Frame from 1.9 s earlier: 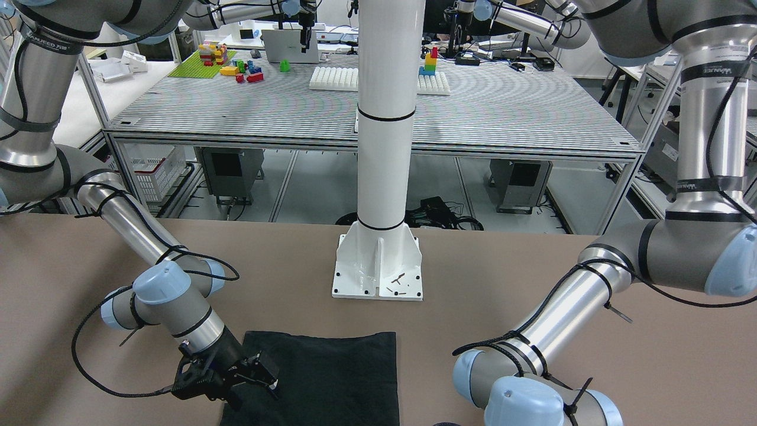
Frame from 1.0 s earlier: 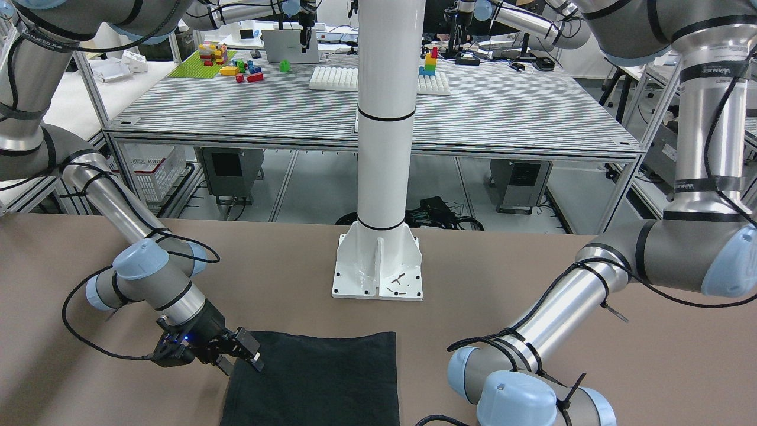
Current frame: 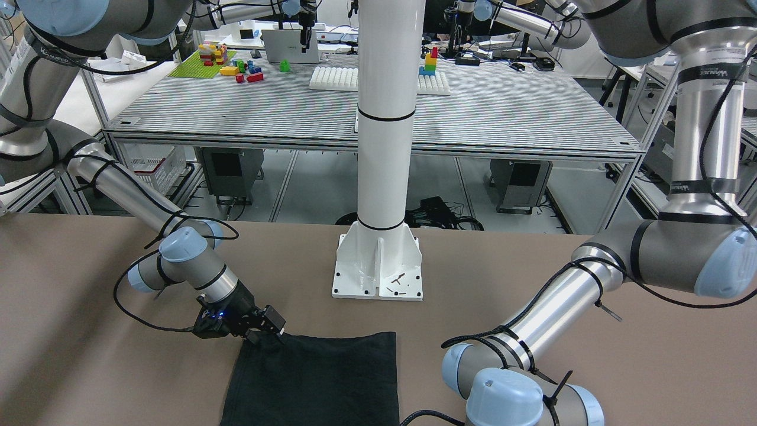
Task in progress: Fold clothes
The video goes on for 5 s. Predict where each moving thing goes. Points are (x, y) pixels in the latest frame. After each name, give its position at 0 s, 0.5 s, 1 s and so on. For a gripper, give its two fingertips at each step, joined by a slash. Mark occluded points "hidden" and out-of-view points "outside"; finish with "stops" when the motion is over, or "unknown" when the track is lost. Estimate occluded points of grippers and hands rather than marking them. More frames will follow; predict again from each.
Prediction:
black cloth garment: (312, 386) (315, 387) (321, 386) (328, 385) (330, 383) stops
left gripper: (280, 334)/(254, 342) (300, 348)/(292, 350) (307, 348)/(302, 349) (311, 345)/(306, 347) (313, 341)/(309, 344) (316, 338)/(311, 340) (316, 336)/(311, 338) (314, 336)/(309, 338) (312, 336)/(307, 338) (310, 334)/(305, 336) (308, 331)/(304, 333)
right gripper: outside outside outside outside outside (414, 382)/(442, 389) (409, 370)/(437, 379) (401, 347)/(426, 360) (393, 334)/(418, 348) (392, 331)/(412, 341) (392, 328)/(405, 335)

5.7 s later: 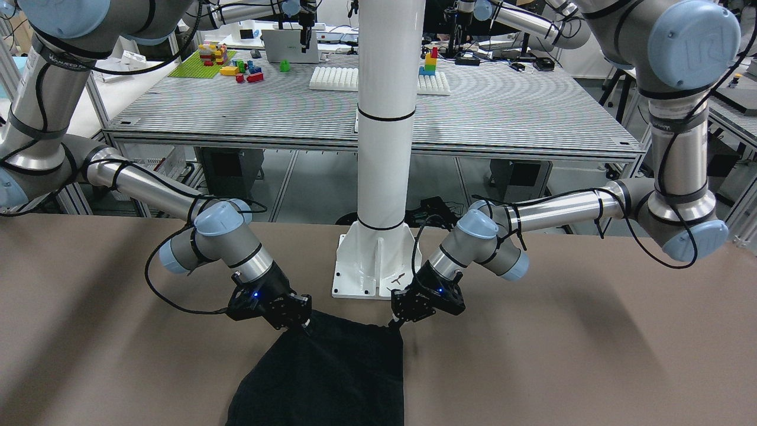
black cloth garment: (323, 377) (320, 376) (317, 374) (314, 375) (313, 390) (311, 406) (310, 417) (310, 417) (310, 418) (303, 418) (295, 418)
left gripper: (306, 327)/(302, 329) (304, 327)/(299, 329) (301, 327)/(297, 330) (297, 332)/(292, 335) (281, 367)/(275, 369) (264, 402)/(259, 402) (254, 425)/(244, 425) (256, 425)/(234, 425) (258, 425)/(223, 425) (293, 425)/(259, 425) (331, 425)/(299, 425)
right gripper: (392, 324)/(396, 327) (389, 336)/(393, 338) (387, 347)/(390, 350) (384, 361)/(388, 363) (385, 383)/(389, 385) (385, 406)/(390, 408) (385, 422)/(393, 424) (383, 424)/(401, 425) (381, 425)/(409, 425) outside outside

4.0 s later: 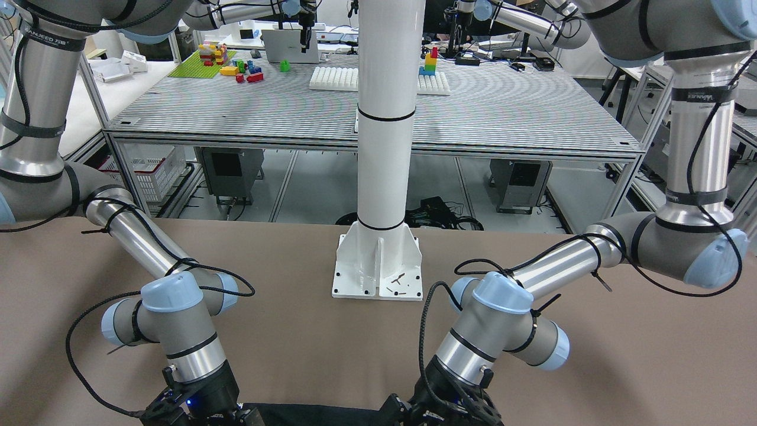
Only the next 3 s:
black cloth garment: (310, 418) (302, 418) (294, 418) stops
left gripper: (258, 425)/(222, 425) (296, 425)/(262, 425) (334, 425)/(302, 425) outside outside outside outside

